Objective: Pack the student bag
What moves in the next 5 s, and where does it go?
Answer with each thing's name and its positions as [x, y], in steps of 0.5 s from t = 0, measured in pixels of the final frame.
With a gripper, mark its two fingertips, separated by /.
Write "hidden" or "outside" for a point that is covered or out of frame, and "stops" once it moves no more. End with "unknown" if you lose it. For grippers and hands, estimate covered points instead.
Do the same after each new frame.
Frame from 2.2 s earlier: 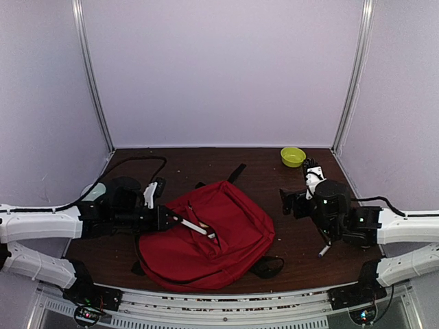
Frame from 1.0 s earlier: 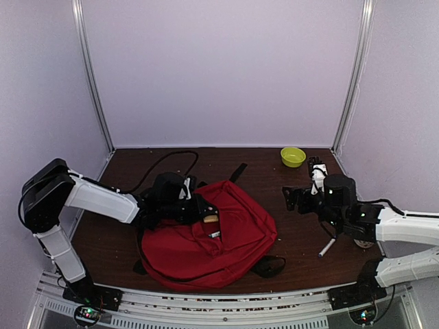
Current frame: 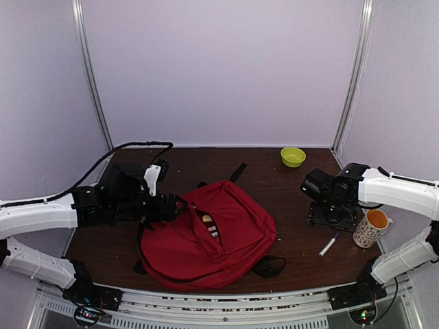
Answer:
white marker with blue cap: [329, 245] [329, 245] hidden hidden [245, 213] [225, 219] [214, 222] [211, 216] [190, 219] [201, 221] [215, 228]
robot's left gripper: [167, 198]/[186, 204] [158, 203]/[176, 210] [153, 205]/[170, 211] [152, 206]/[170, 213] [184, 205]/[193, 212] [204, 210]/[206, 216] [211, 213]/[211, 215] [205, 206]/[205, 207] [183, 213]/[184, 213] [196, 216]/[198, 216] [199, 221]/[211, 219]
robot's right gripper: [315, 222]/[344, 227] [317, 248]/[334, 254] [316, 249]/[318, 250] [299, 232]/[301, 233] [256, 231]/[259, 230] [239, 238]/[241, 236] [230, 240]/[232, 237] [225, 244]/[245, 222] [245, 228]/[269, 212] stops

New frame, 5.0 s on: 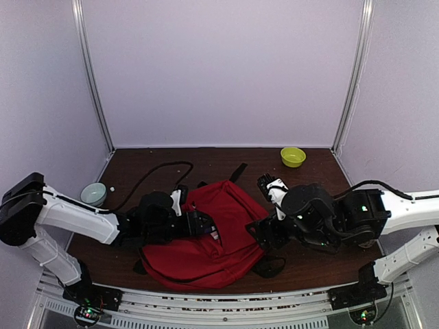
robot's left gripper: [199, 221]/[211, 219] [184, 232]/[190, 233] [199, 235]/[202, 236] [214, 231]/[216, 232] [164, 192]/[177, 192] [173, 204]/[183, 203] [182, 214]/[186, 214] [182, 217]/[186, 217] stops
robot's right gripper: [247, 227]/[270, 212] [247, 225]/[271, 211] [256, 225]/[279, 212] [267, 223]/[289, 211] [226, 191]/[254, 180] [187, 196]/[209, 192] [187, 204]/[203, 207] [185, 208]/[194, 211] [189, 202]/[195, 204] [189, 202]/[197, 203] [192, 208]/[193, 208]

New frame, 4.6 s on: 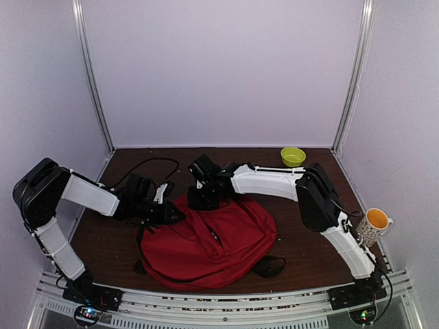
robot's left gripper: [183, 218]/[185, 218] [184, 218]/[184, 218] [184, 218]/[184, 218] [183, 218]/[184, 218] [184, 203]/[192, 203] [191, 213]/[195, 213] [193, 213]/[194, 213] [190, 212]/[191, 212] [178, 201]/[187, 200] [129, 153]/[150, 157] [86, 183]/[109, 187]
robot's right gripper: [191, 205]/[197, 206] [192, 207]/[192, 207] [193, 199]/[193, 199] [204, 214]/[204, 214] [194, 193]/[195, 193] [197, 199]/[198, 199] [203, 212]/[204, 212] [220, 237]/[220, 237] [220, 231]/[237, 230] [284, 156]/[312, 156] [333, 182]/[359, 184]

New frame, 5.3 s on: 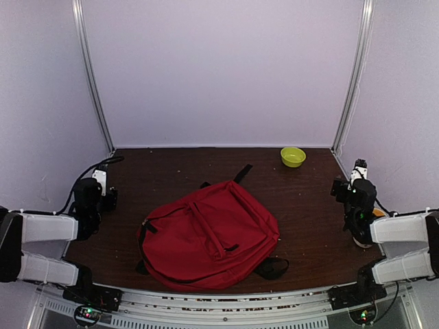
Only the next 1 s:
robot's left gripper: [89, 185]/[111, 189] [90, 177]/[114, 179] [89, 175]/[113, 177]

